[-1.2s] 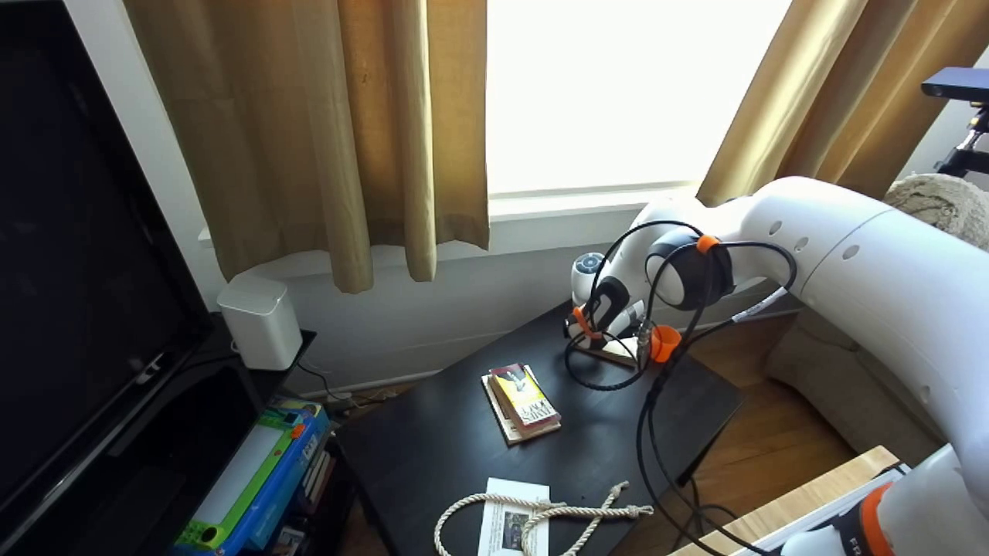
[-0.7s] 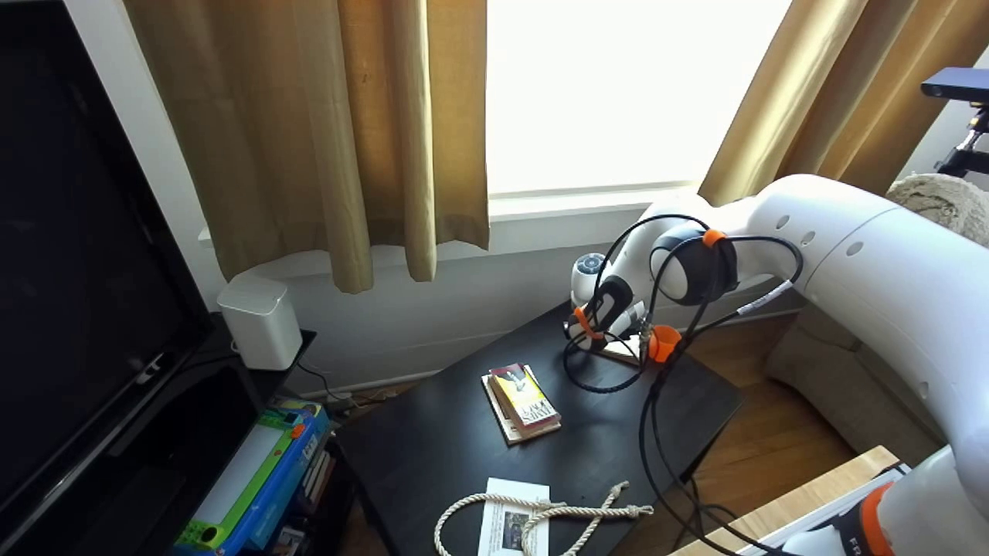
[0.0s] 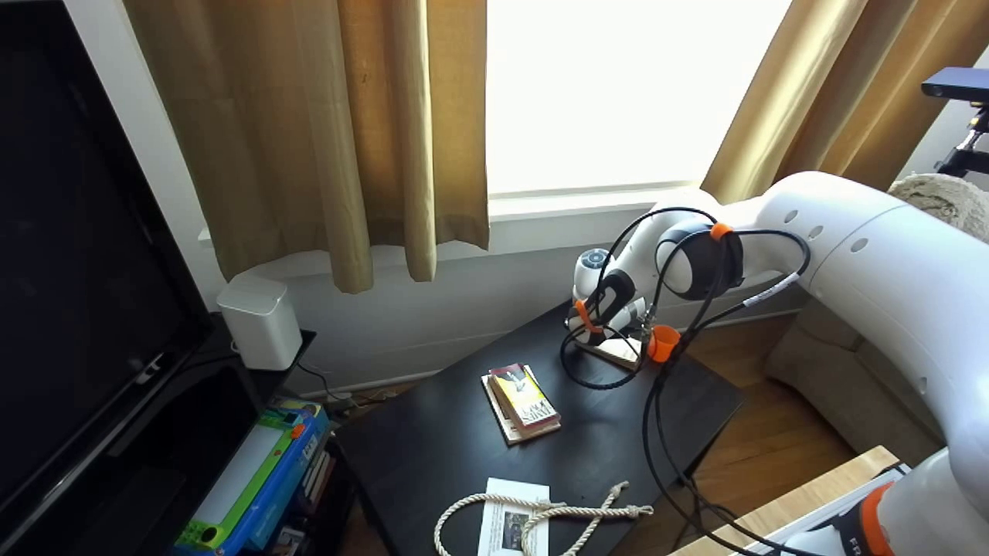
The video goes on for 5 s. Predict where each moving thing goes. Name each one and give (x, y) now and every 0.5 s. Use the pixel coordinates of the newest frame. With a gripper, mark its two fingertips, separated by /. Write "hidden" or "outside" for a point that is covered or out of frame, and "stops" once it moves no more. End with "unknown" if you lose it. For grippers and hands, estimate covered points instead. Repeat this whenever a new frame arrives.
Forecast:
tan paperback book: (606, 346) (596, 342) (582, 336) (568, 332) (556, 335) (549, 331) (540, 343) (532, 356) (526, 370) (536, 389) (533, 391)
gripper: (585, 338)/(585, 338) (575, 330)/(574, 331) (570, 313)/(569, 313) (569, 302)/(568, 302) (559, 302)/(558, 302) (557, 293)/(557, 293) (551, 284)/(550, 284) (534, 293)/(533, 293) (531, 321)/(530, 321) (544, 339)/(543, 339) (533, 345)/(532, 345)

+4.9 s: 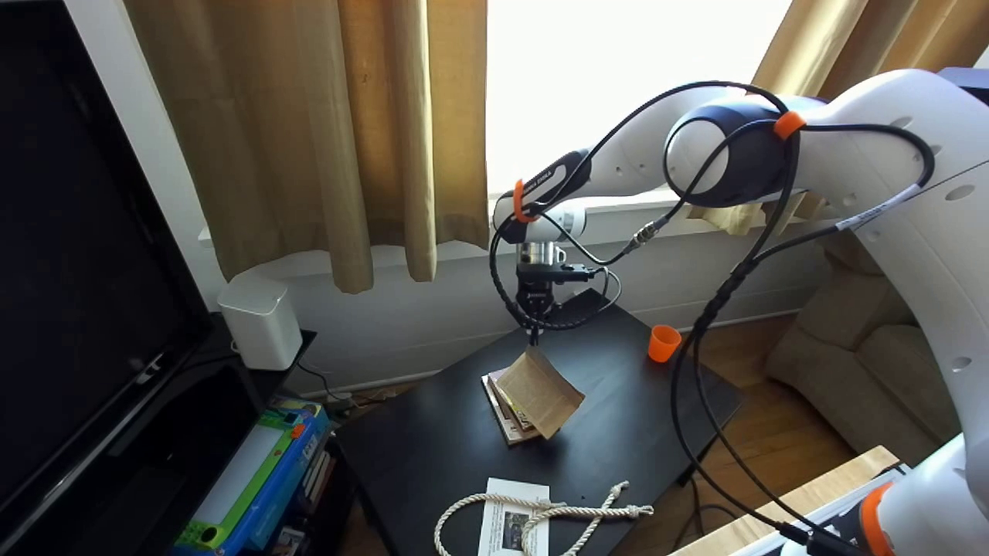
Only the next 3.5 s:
gripper: (537, 344)/(536, 345) (522, 344)/(521, 344) (512, 347)/(512, 347) (508, 348)/(508, 348) (509, 350)/(509, 350) (517, 353)/(502, 348) (520, 345)/(489, 333) (523, 315)/(488, 309)

